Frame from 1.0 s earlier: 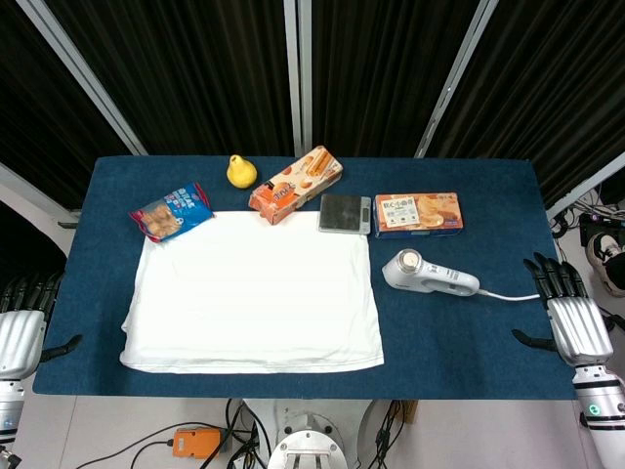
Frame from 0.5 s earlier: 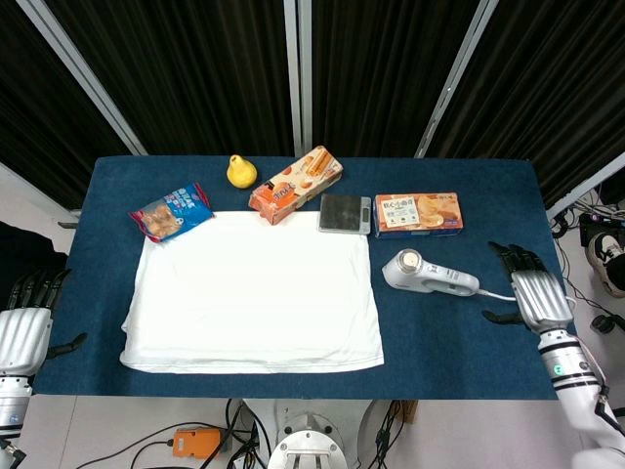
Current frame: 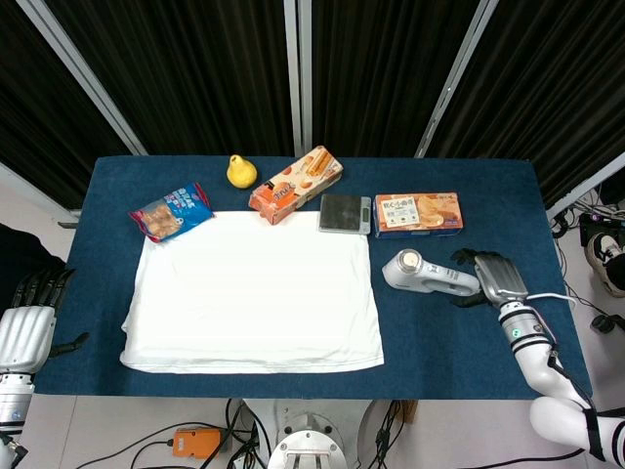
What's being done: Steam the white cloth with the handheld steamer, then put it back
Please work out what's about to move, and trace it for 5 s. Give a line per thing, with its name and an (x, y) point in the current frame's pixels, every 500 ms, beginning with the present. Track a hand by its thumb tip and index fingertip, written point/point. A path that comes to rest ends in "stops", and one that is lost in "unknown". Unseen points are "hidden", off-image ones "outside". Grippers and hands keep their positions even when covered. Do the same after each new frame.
white handheld steamer: (427, 275) (427, 275) (427, 275) (427, 277) (422, 283) (416, 283) (406, 283) (368, 288) (343, 283) (333, 274) (325, 284)
left robot hand: (89, 334)/(74, 270) (88, 334)/(75, 271) (88, 336)/(75, 272) (88, 338)/(74, 275) (90, 339)/(76, 275) (90, 339)/(76, 275) (87, 338)/(72, 275) (102, 337)/(92, 275) (179, 323)/(187, 288) (207, 327)/(212, 293) (206, 330)/(210, 296)
right robot hand: (450, 301)/(451, 258) (439, 299)/(440, 264) (436, 303)/(438, 265) (436, 307)/(439, 270) (432, 309)/(436, 276) (429, 302)/(429, 275) (423, 298)/(418, 273) (387, 301)/(378, 276) (358, 293)/(352, 270) (347, 285)/(342, 262) (338, 294)/(332, 273)

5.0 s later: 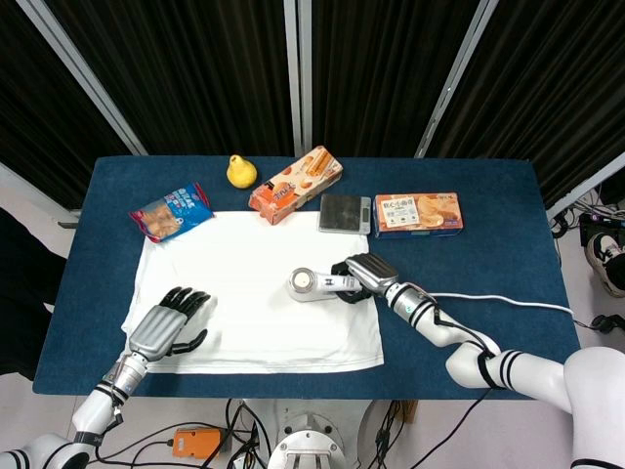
white handheld steamer: (325, 284) (318, 313) (313, 318) (340, 303) (339, 294) (317, 298) (317, 296) (338, 286) (383, 280) (430, 271) (433, 278)
left robot hand: (206, 330)/(210, 296) (208, 331)/(211, 298) (208, 331)/(212, 298) (209, 331)/(212, 297) (209, 329)/(212, 295) (209, 328)/(213, 295) (210, 329)/(213, 295) (212, 329)/(215, 295) (207, 325)/(211, 290) (195, 315)/(197, 278) (181, 305)/(180, 269)
right robot hand: (338, 294)/(332, 273) (332, 321)/(324, 299) (328, 324)/(318, 300) (355, 309)/(345, 286) (356, 302)/(347, 277) (333, 305)/(323, 282) (335, 299)/(326, 276) (360, 288)/(351, 264) (404, 284)/(397, 259) (450, 277)/(446, 253) (447, 288)/(450, 238)

